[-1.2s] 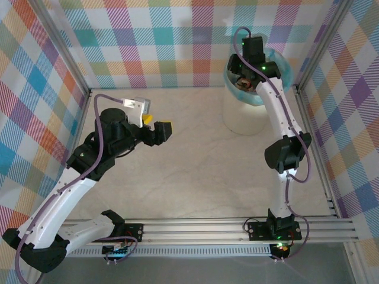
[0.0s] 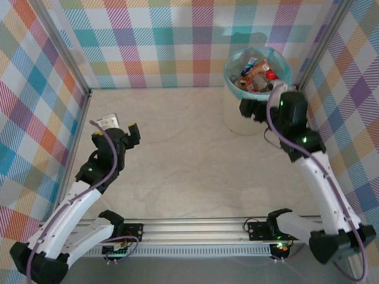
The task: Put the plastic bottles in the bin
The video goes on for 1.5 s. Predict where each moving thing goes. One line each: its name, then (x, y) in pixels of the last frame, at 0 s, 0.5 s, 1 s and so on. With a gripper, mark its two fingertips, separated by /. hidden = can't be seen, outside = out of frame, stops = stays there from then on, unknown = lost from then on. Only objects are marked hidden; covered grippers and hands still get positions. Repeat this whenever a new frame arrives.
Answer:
robot's left gripper: (105, 131)/(130, 125) (111, 148)/(132, 143) (118, 146)/(138, 143) (120, 143)/(139, 141)
robot's right gripper: (244, 100)/(263, 101) (242, 149)/(262, 147) (252, 139)/(270, 139) (248, 136)/(267, 135)

